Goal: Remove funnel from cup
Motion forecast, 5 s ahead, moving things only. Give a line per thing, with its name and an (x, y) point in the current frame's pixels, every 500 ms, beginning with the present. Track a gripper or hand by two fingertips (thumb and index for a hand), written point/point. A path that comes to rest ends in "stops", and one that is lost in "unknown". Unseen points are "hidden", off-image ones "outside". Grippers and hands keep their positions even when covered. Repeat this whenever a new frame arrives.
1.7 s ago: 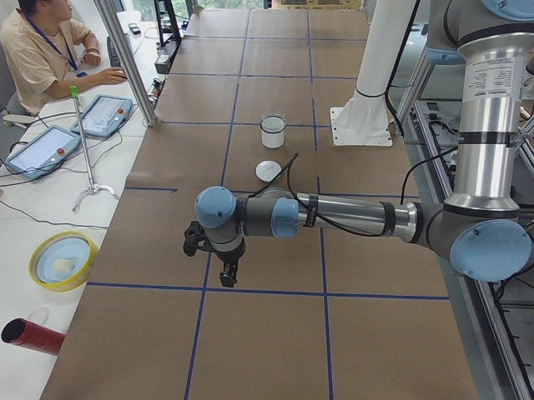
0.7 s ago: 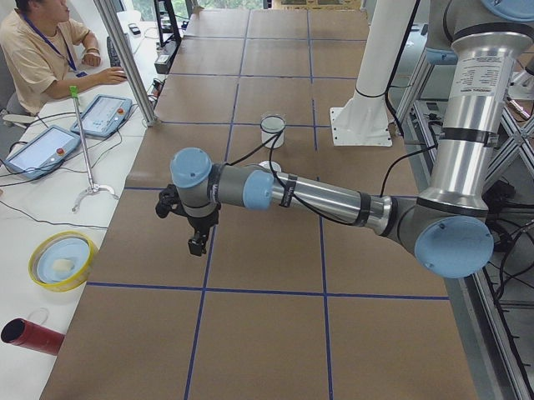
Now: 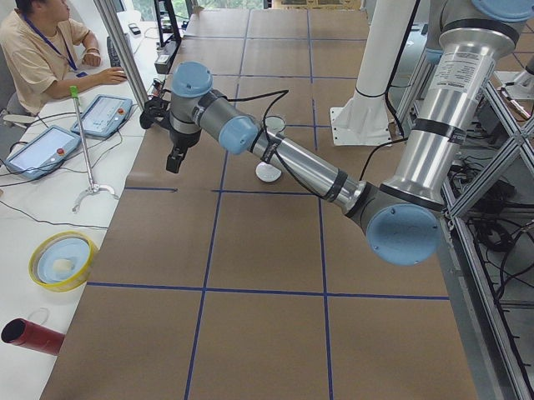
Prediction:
clear glass funnel: (273, 123) (273, 123) (273, 123) (273, 123) (273, 123) (273, 123) (273, 123) (264, 112) (254, 100) (234, 108) (206, 130)
robot's left gripper: (176, 171)/(188, 148) (217, 137)/(220, 116) (250, 112)/(246, 96) (267, 114)/(262, 101) (269, 116)/(266, 109) (271, 117)/(269, 111) (271, 115)/(271, 114) (273, 108)/(272, 107) (258, 89)/(258, 88) (220, 88)/(219, 87) (184, 109)/(184, 108)

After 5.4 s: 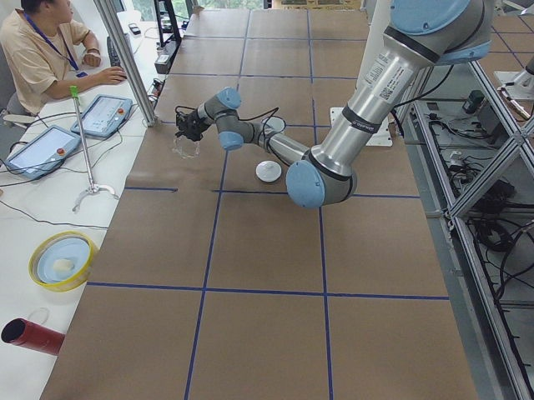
clear glass funnel: (186, 146) (185, 154) (184, 160) (186, 160) stops
human hand on the left: (84, 61)/(90, 64) (84, 62)/(90, 65) (84, 60)/(89, 63) (81, 50)/(87, 53) (79, 40)/(84, 44) (79, 30)/(83, 31) (79, 23)/(82, 21) (74, 20)/(78, 19) (75, 18)/(79, 17) stops
robot's left gripper: (179, 135)/(178, 134) (177, 147)/(176, 147) (178, 150)/(178, 149) (185, 155)/(178, 147) (196, 148)/(185, 129) (217, 155)/(215, 134) (250, 169)/(252, 151) (268, 167)/(269, 151) (269, 169)/(270, 154) (269, 174)/(270, 159) (269, 174)/(270, 163)

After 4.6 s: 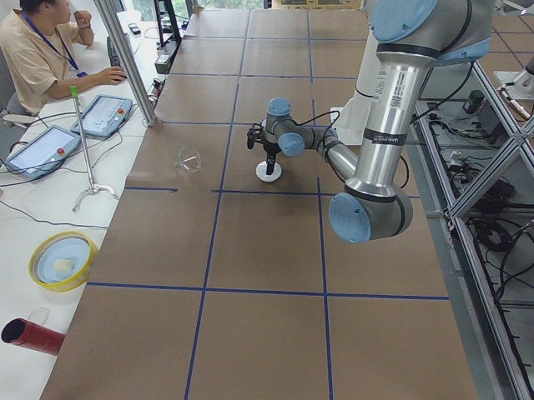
white round lid: (269, 171) (268, 172) (268, 172) (268, 171) (268, 171) (267, 161) (265, 135) (267, 121) (271, 118) (273, 120) (274, 122)
human hand on the left: (77, 16)/(81, 15) (77, 16)/(81, 15) (77, 16)/(81, 15) (77, 17)/(81, 16) (77, 17)/(81, 16) (77, 18)/(81, 17) (77, 18)/(81, 17) (91, 28)/(97, 29) (103, 37)/(110, 39) stops
robot's left gripper: (269, 174)/(270, 160) (269, 174)/(270, 164) (268, 174)/(269, 165) (266, 173)/(267, 164) (266, 172)/(267, 165) (265, 164)/(265, 158) (263, 133)/(262, 128) (266, 116)/(264, 111) (272, 117)/(271, 112) stops

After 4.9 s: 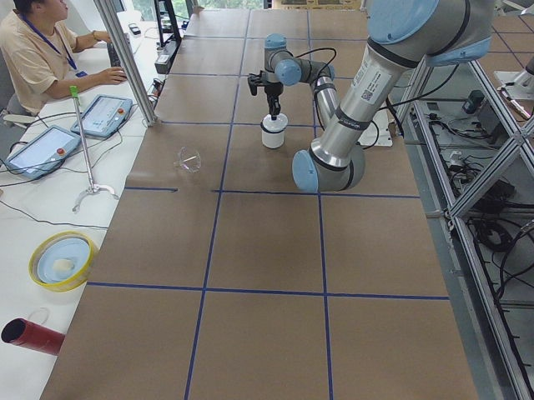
human hand on the left: (103, 40)/(111, 42) (105, 45)/(112, 45) (106, 50)/(114, 49) (107, 54)/(115, 53) (107, 56)/(116, 54) stops
robot's left gripper: (274, 120)/(272, 116) (274, 121)/(272, 116) (273, 121)/(272, 116) (270, 121)/(268, 116) (268, 121)/(266, 116) (268, 122)/(266, 116) (268, 123)/(264, 110) (249, 126)/(251, 110) (216, 178)/(227, 158) (222, 266)/(233, 239) (232, 287)/(241, 256)

